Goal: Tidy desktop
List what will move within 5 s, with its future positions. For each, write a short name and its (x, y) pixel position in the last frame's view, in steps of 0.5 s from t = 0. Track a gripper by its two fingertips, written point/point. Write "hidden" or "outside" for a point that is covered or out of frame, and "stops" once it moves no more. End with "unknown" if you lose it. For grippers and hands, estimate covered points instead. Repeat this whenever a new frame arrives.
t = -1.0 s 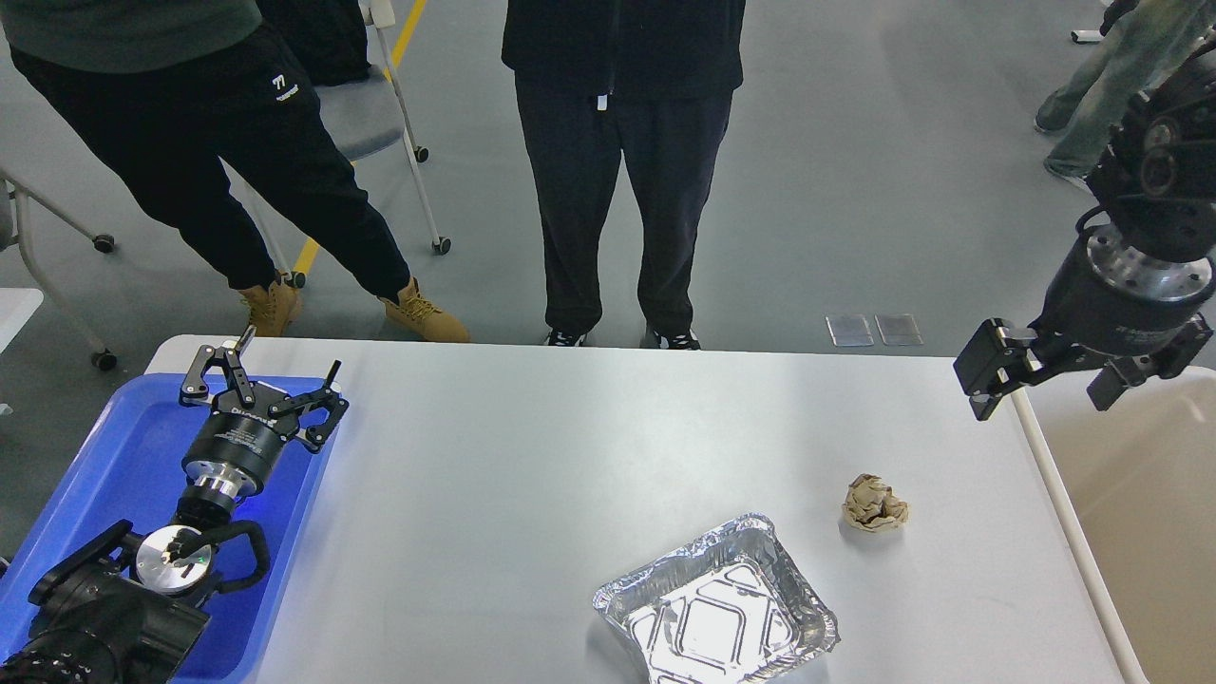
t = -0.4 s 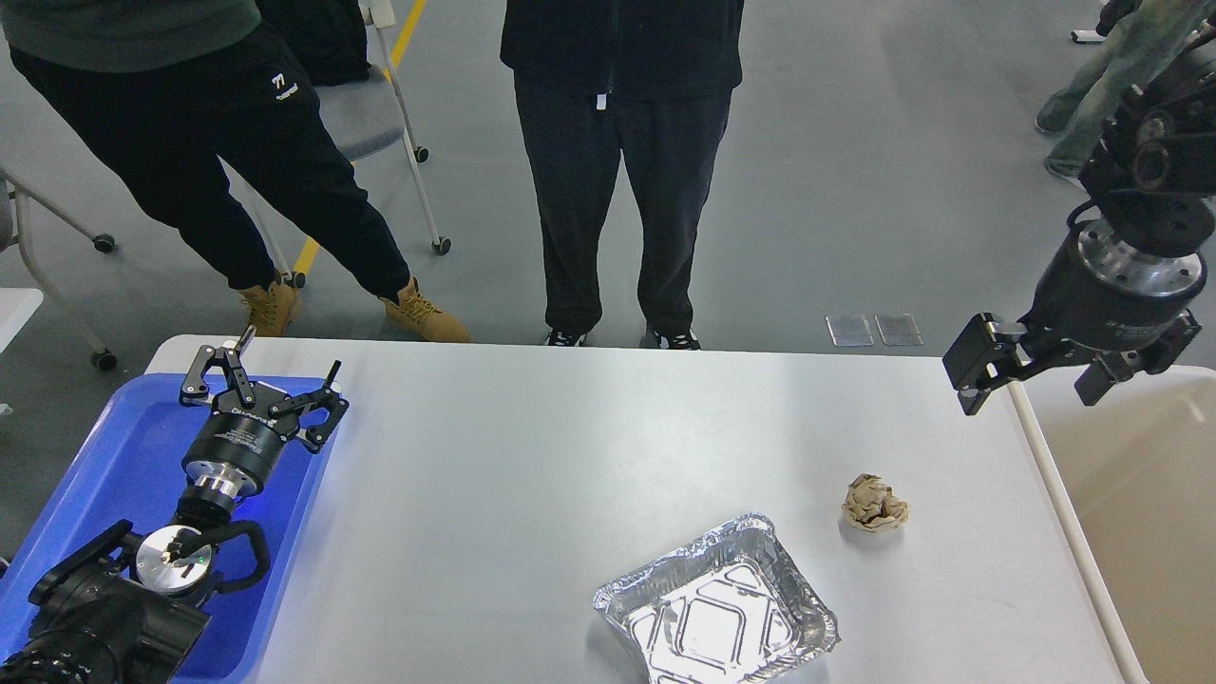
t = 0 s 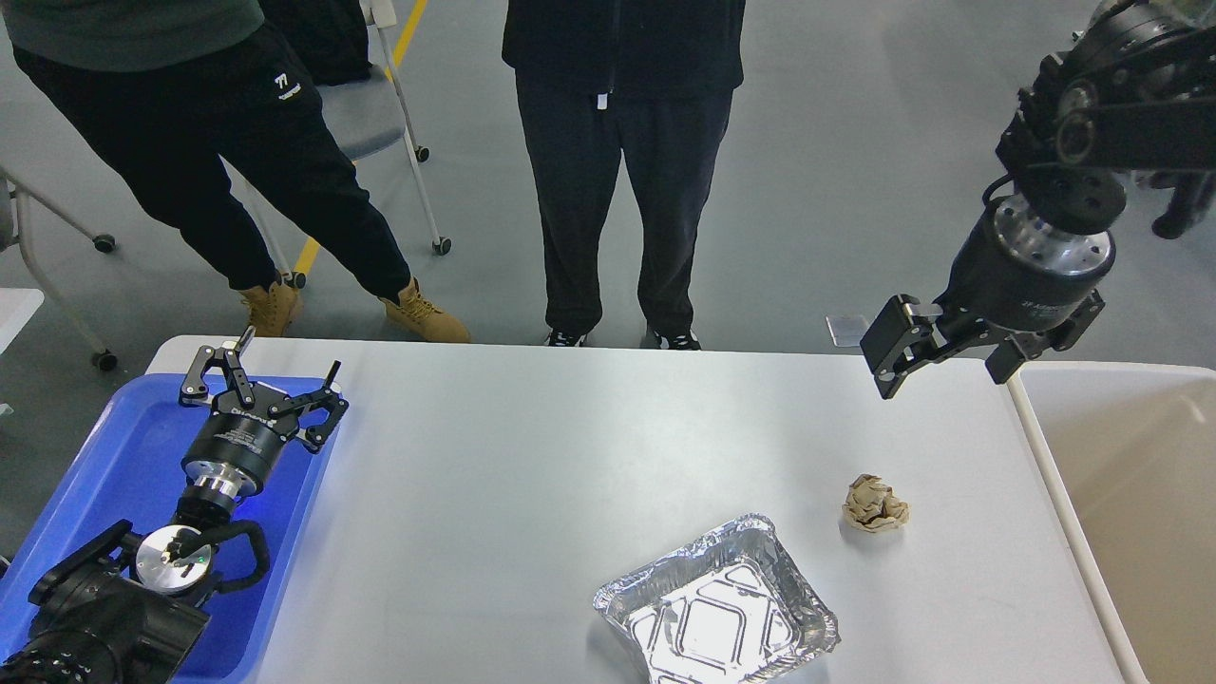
aluminum foil tray: (716, 610) (716, 610) (716, 610) (716, 610) (716, 610) (725, 606) (769, 575) (866, 496) (941, 379) (1138, 175) hidden
robot's right gripper: (871, 365)/(970, 357) (780, 460)/(869, 440) (738, 519)/(819, 504) (736, 557)/(811, 547) (760, 576)/(828, 570) (792, 584)/(792, 584) (826, 567)/(826, 567) (933, 488)/(933, 488) (1027, 355)/(1027, 355) outside outside

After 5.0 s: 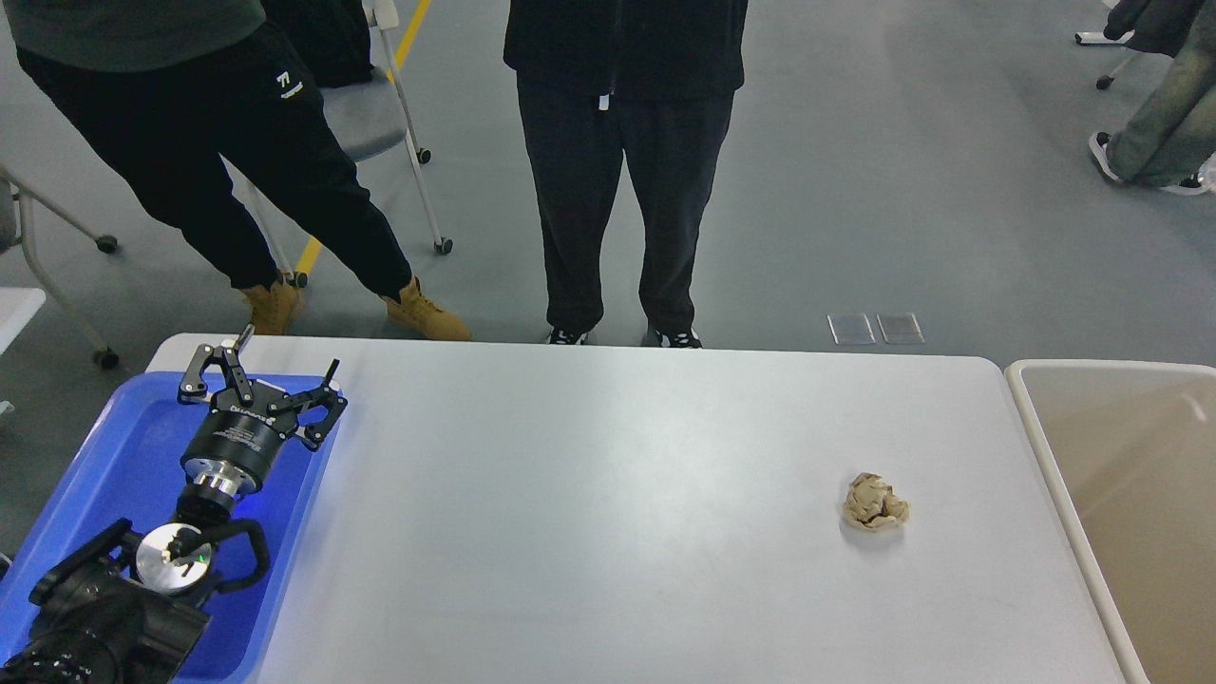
aluminum foil tray: hidden hidden (1212, 484) (1193, 515) hidden hidden hidden hidden hidden hidden hidden
robot's right gripper: outside outside outside outside outside outside (1179, 250)/outside (1056, 203)/(1147, 224) (951, 261)/(1047, 241) (879, 364)/(976, 349) (886, 436)/(983, 419)

